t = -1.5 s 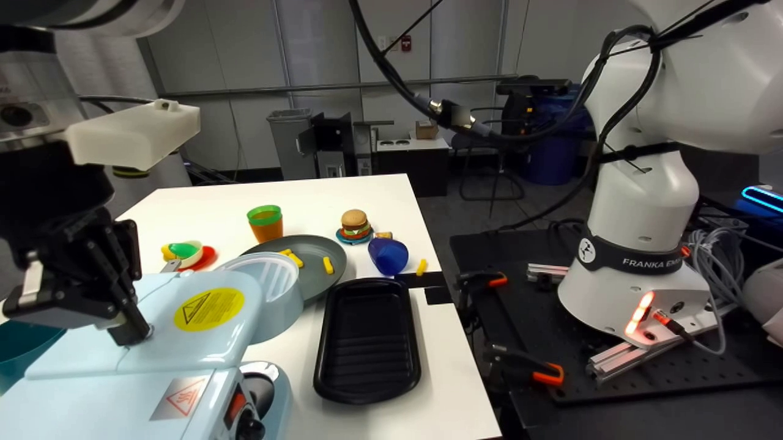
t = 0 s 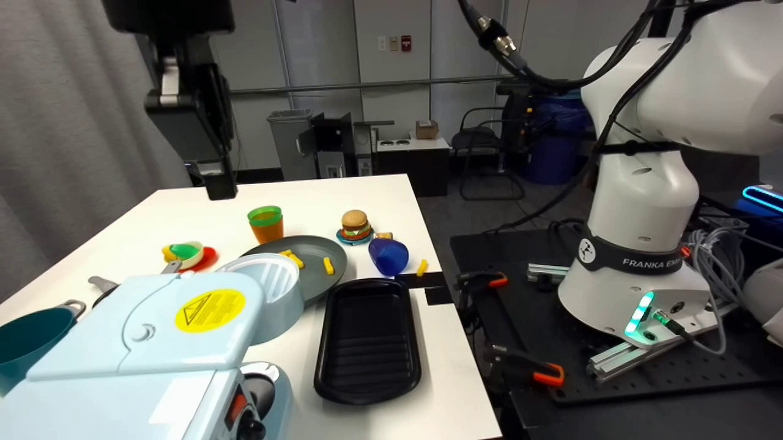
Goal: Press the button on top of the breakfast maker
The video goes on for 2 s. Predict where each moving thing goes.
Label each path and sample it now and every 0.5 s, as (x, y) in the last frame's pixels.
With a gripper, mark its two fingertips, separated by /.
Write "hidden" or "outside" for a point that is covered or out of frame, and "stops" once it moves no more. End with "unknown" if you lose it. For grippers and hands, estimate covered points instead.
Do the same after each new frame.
gripper: (224, 193)/(224, 193) (272, 214)/(271, 215) (301, 215)/(301, 215) (314, 213)/(311, 223) (322, 206)/(316, 238)

